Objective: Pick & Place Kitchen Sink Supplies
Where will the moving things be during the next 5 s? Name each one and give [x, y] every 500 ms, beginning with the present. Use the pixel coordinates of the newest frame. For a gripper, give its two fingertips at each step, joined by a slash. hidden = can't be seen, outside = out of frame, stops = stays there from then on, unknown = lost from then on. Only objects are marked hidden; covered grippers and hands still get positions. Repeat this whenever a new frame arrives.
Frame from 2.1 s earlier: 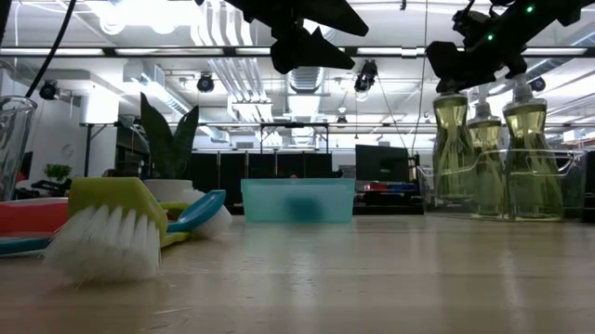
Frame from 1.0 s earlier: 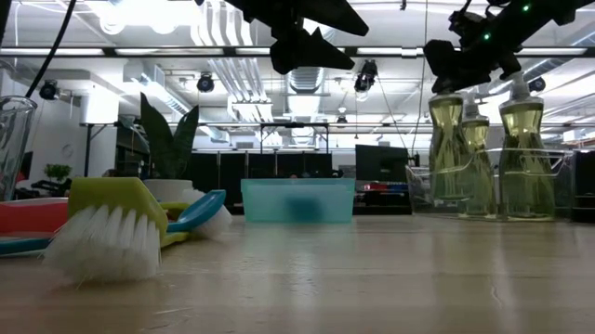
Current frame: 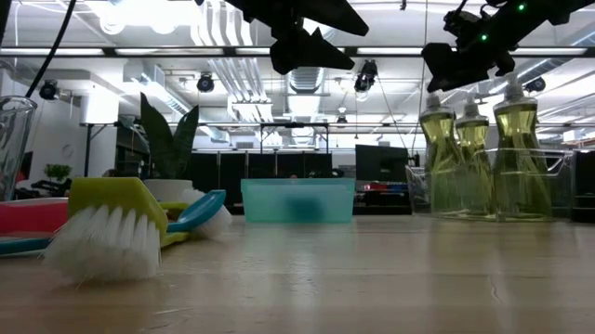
yellow soap pump bottle: [444, 156] [454, 155] [461, 154] stops
yellow soap pump bottle: hidden hidden hidden hidden hidden hidden hidden hidden [5, 107] [5, 60] hidden
robot's left gripper: [346, 59]/[358, 29] [346, 59]/[358, 29] [349, 51]/[357, 15] outside outside outside outside outside outside outside outside
robot's right gripper: [428, 90]/[441, 90] [430, 86]/[444, 86] [417, 59]/[427, 65] [399, 23]/[397, 37] [400, 7]/[395, 23] outside/[393, 13] outside/[391, 12] outside/[391, 11] outside/[392, 11] stops

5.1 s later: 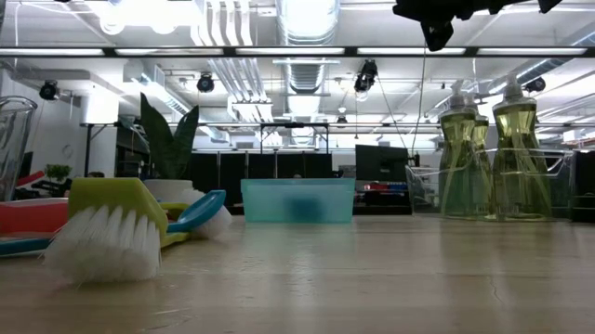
yellow soap pump bottle: hidden [74, 51] [143, 69] [258, 98] [350, 151] [404, 200] stops
robot's left gripper: outside outside outside outside [323, 20]/[323, 18] [312, 32]/[312, 25] [310, 47]/[312, 23] [306, 60]/[309, 32] stops
robot's right gripper: [395, 3]/[393, 10] [395, 2]/[393, 10] [395, 6]/[393, 12] [396, 8]/[393, 15] [392, 37]/[390, 42] [402, 96]/[401, 97] [405, 127]/[399, 135] [425, 156]/[408, 159] [465, 181]/[445, 180] [491, 198]/[469, 193] [490, 216]/[473, 209]

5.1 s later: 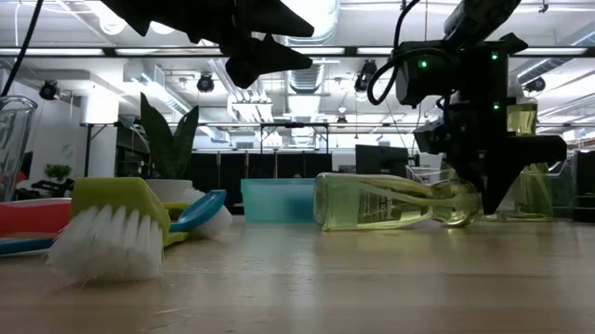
yellow soap pump bottle: [405, 201] [395, 191] [403, 161] [388, 148] [374, 135] [368, 128] [391, 138] [398, 140] [393, 139] [387, 139] [381, 139]
robot's left gripper: [307, 56]/[308, 27] [307, 56]/[308, 28] [306, 56]/[308, 27] [307, 56]/[309, 26] [306, 57]/[308, 29] [303, 65]/[305, 37] stops
robot's right gripper: [487, 215]/[474, 210] [475, 187]/[466, 185] [463, 118]/[453, 118] [438, 87]/[429, 88] [440, 90]/[429, 91] [402, 60]/[390, 56] [407, 72]/[394, 68] [402, 67]/[389, 63] [406, 67]/[388, 58] [393, 51]/[372, 36] [375, 13]/outside

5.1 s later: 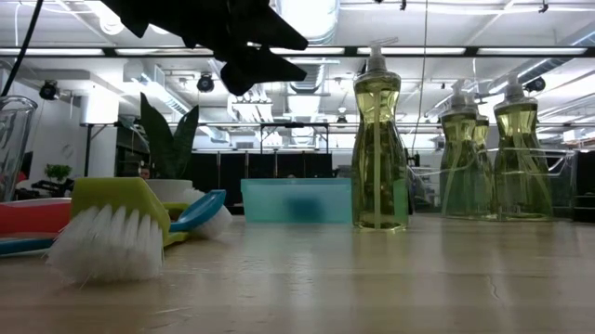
yellow soap pump bottle: [379, 139] [379, 139] [379, 139] [379, 139] [379, 139] [380, 139] [386, 129] [402, 105] [414, 84] [442, 83] [460, 101]
robot's left gripper: [301, 68]/[302, 40] [306, 52]/[306, 24] [261, 6]/outside outside outside outside outside [224, 0]/outside [224, 3]/outside outside outside
robot's right gripper: [376, 4]/outside [372, 2]/[371, 14] [375, 20]/[372, 33] [375, 43]/[372, 57] [372, 60]/[370, 72] [371, 67]/[370, 72] [378, 61]/[377, 66] [388, 35]/[389, 40] [407, 17]/[410, 22] [441, 28]/[447, 32] [460, 44]/[466, 47]

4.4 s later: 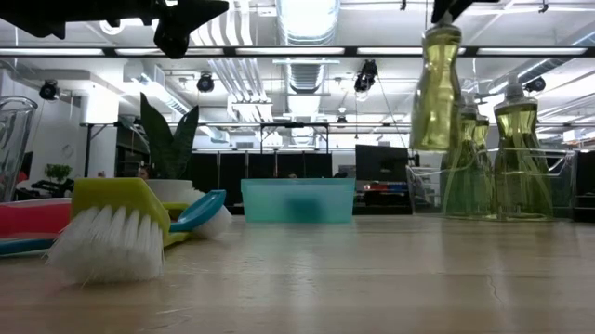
yellow soap pump bottle: [438, 80] [456, 97] [475, 114] [494, 132] [497, 148] stops
robot's left gripper: outside outside outside outside outside outside outside [223, 19]/outside [178, 100]/[169, 93] [163, 163]/[143, 172] [153, 200]/[127, 209]
robot's right gripper: [434, 25]/[440, 29] [458, 43]/[465, 46] [464, 45]/[470, 48] [476, 75]/[483, 75] [484, 85]/[493, 86] [454, 50]/[462, 55] outside/[380, 0] [359, 34]/[360, 39] [346, 57]/[346, 61] [351, 77]/[352, 80] [352, 75]/[353, 78]

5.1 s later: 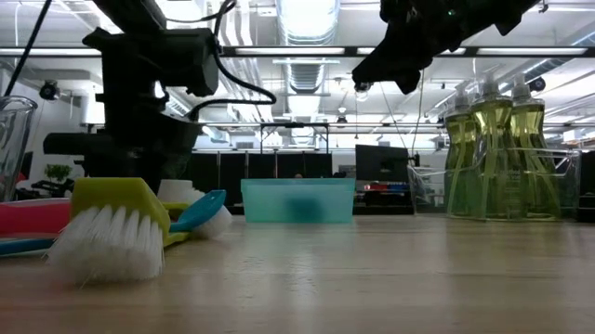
blue sponge: hidden hidden hidden hidden hidden [289, 115] [296, 144] [303, 173] [303, 188] [303, 203] [303, 203]
robot's left gripper: [149, 205]/[124, 212] [136, 219]/[124, 221] [127, 207]/[127, 207] [171, 142]/[171, 142] [247, 103]/[247, 103] [278, 116]/[278, 116] [295, 152]/[295, 152] [290, 161]/[292, 160] [297, 146]/[304, 138] [299, 69]/[303, 57] [261, 39]/[265, 24]
robot's right gripper: [353, 76]/[353, 79] [353, 76]/[353, 79] [357, 83]/[356, 85] [388, 13]/[386, 16] [444, 37]/[440, 40] [468, 72]/[462, 75] [485, 78]/[480, 81] [486, 79]/[481, 82] stops

